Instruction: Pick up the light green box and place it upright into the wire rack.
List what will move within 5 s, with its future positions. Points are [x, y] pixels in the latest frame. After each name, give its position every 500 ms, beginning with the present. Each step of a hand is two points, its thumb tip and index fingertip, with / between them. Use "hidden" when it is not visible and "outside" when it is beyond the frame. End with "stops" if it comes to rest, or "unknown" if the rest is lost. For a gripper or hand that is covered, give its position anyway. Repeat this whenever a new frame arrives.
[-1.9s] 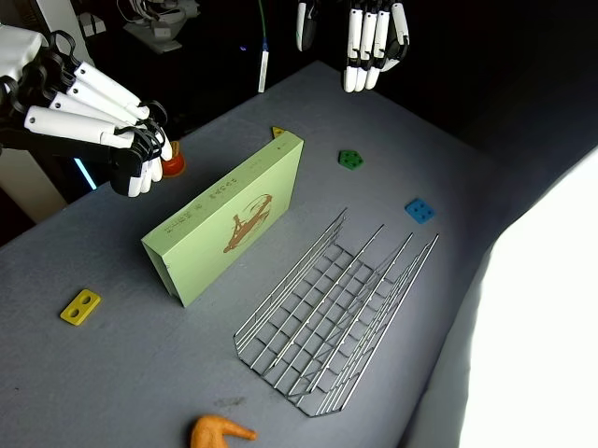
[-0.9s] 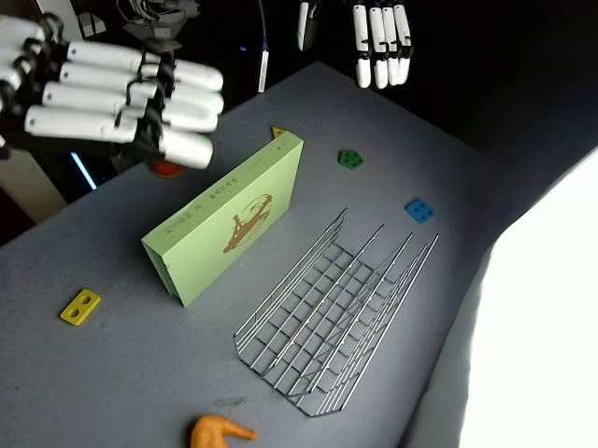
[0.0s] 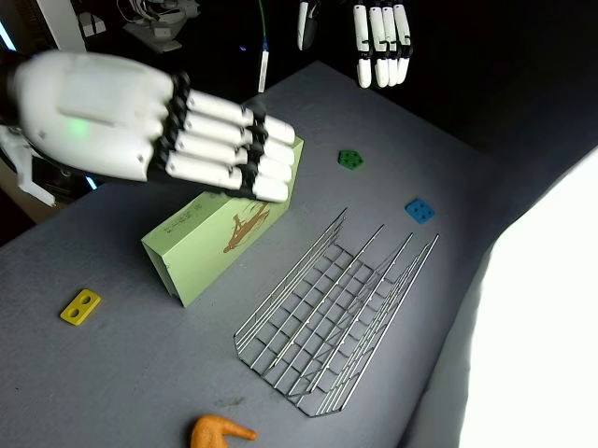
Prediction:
light green box: [225, 216] [225, 216] [225, 216] [225, 216] [225, 216] [222, 214] [219, 212] [219, 208] [236, 188] [272, 190] [296, 195]
left white robot hand: [192, 149]/[292, 136] [202, 177]/[300, 178] [209, 177]/[307, 184] [206, 174]/[297, 199] [206, 176]/[300, 198] [208, 180]/[283, 198] [210, 184]/[266, 197] [215, 185]/[256, 194] [235, 158]/[285, 170] [274, 158]/[327, 177] [299, 161]/[350, 182]

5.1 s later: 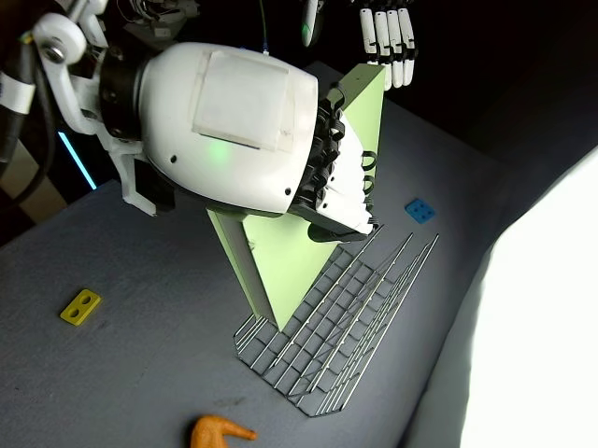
light green box: [300, 196] [303, 216] [306, 222] [305, 236] [304, 250] [306, 260] [311, 264] [315, 270] [318, 277] [323, 281] [328, 282]
metal wire rack: [333, 317] [333, 317] [333, 317] [333, 317] [333, 317] [333, 317] [334, 318] [340, 322] [347, 326] [351, 329] [352, 329]
left white robot hand: [303, 162]/[354, 183] [306, 185]/[353, 203] [308, 192]/[353, 215] [305, 208]/[350, 232] [303, 225]/[347, 248] [302, 236]/[346, 261] [305, 242]/[350, 268] [304, 246]/[354, 273] [303, 250]/[358, 279] [302, 250]/[368, 279] [303, 245]/[386, 271]

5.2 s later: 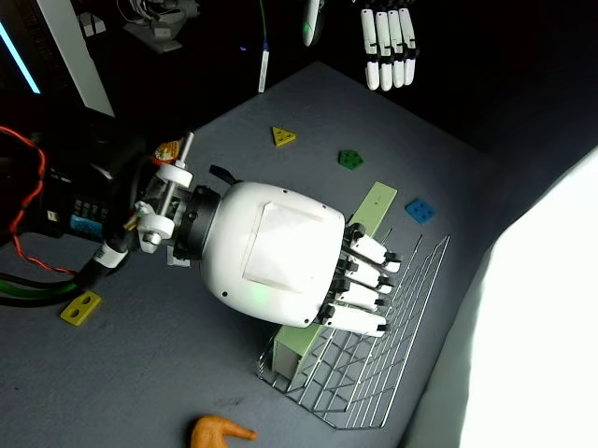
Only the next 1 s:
left white robot hand: [304, 244]/[393, 268] [301, 218]/[388, 226] [272, 217]/[334, 218]

